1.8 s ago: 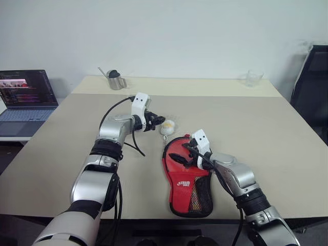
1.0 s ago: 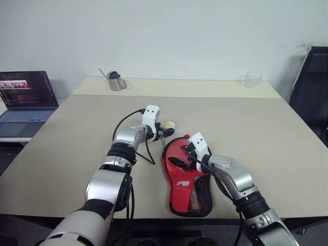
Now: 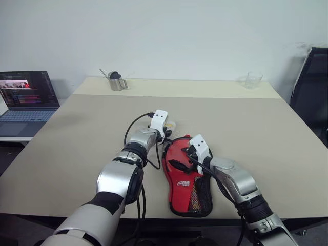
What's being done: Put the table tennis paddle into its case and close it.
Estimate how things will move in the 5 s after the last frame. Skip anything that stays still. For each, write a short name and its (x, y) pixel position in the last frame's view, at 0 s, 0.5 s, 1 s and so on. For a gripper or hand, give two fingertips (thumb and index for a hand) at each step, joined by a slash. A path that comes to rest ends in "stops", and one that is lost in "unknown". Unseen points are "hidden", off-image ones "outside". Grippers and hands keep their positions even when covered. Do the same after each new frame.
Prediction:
white and yellow plush zipper charm: (169, 127) (173, 122) (183, 122) (197, 126) (207, 131) (210, 133) (213, 136) (211, 134) (210, 135) stops
round white device with black dots: hidden (1, 84) (15, 91) (30, 101) (41, 117) (47, 133) (42, 149) (34, 147) (1, 104) hidden hidden
left gripper: (172, 132)/(168, 126) (176, 126)/(171, 121) (187, 126)/(182, 121) (199, 130)/(195, 124) (208, 135)/(205, 129) (211, 136)/(208, 130) (214, 139)/(211, 133) (212, 139)/(209, 131) (212, 141)/(206, 124) (198, 134)/(192, 118) (184, 127)/(178, 111)
right gripper: (168, 160)/(181, 149) (170, 162)/(182, 150) (173, 165)/(186, 153) (175, 166)/(189, 155) (176, 168)/(191, 157) (177, 169)/(192, 158) (177, 169)/(191, 159) (176, 169)/(190, 158) (177, 161)/(190, 150) (192, 155)/(204, 145) (207, 149)/(219, 140)
human hand: outside (0, 94)/(4, 79) (11, 100)/(18, 81) (24, 115)/(40, 92) (32, 132)/(56, 111) (34, 151)/(65, 133) (28, 169)/(63, 149) (19, 168)/(67, 138) (0, 121)/(33, 96) outside outside

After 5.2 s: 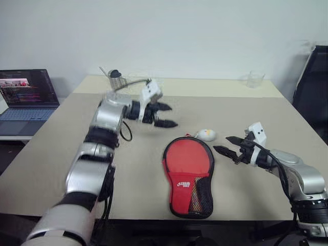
white and yellow plush zipper charm: (207, 135) (207, 135) (207, 135) (207, 135) (208, 135) (215, 136) (227, 138) (236, 145) (239, 159) (234, 174) (238, 191)
red and black paddle case: (189, 176) (189, 176) (189, 176) (189, 176) (190, 176) (191, 176) (193, 177) (194, 177) (194, 178) (194, 179) (195, 182)
left gripper: (178, 125)/(172, 109) (191, 158)/(184, 141) (199, 156)/(189, 140) (198, 155)/(188, 141) (199, 155)/(188, 140) (201, 153)/(189, 139) (202, 153)/(190, 140) (203, 154)/(190, 140) (204, 155)/(191, 142) stops
right gripper: (213, 147)/(225, 138) (205, 142)/(218, 135) (202, 128)/(216, 124) (199, 130)/(211, 127) (200, 134)/(209, 131) (206, 136)/(214, 132) (217, 138)/(225, 134) (227, 146)/(233, 141) (230, 162)/(236, 156) (224, 178)/(232, 170) (227, 197)/(234, 186)

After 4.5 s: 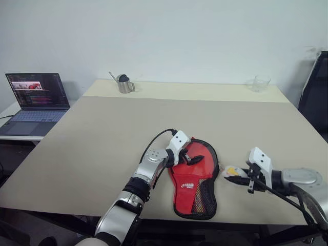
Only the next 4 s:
white and yellow plush zipper charm: (234, 174) (238, 191) (242, 209) (236, 218) (233, 230) (230, 236) (230, 241) (229, 241) (225, 241)
left gripper: (204, 156)/(192, 142) (204, 157)/(191, 143) (203, 158)/(191, 145) (203, 159)/(191, 145) (202, 159)/(191, 145) (201, 159)/(190, 145) (200, 158)/(188, 144) (180, 149)/(171, 134) (153, 138)/(149, 121)
right gripper: (224, 178)/(232, 170) (227, 197)/(234, 186) (230, 215)/(237, 203) (226, 226)/(232, 212) (224, 239)/(230, 223) (223, 243)/(229, 229) (223, 245)/(226, 228) (239, 217)/(239, 193) (261, 174)/(262, 152)

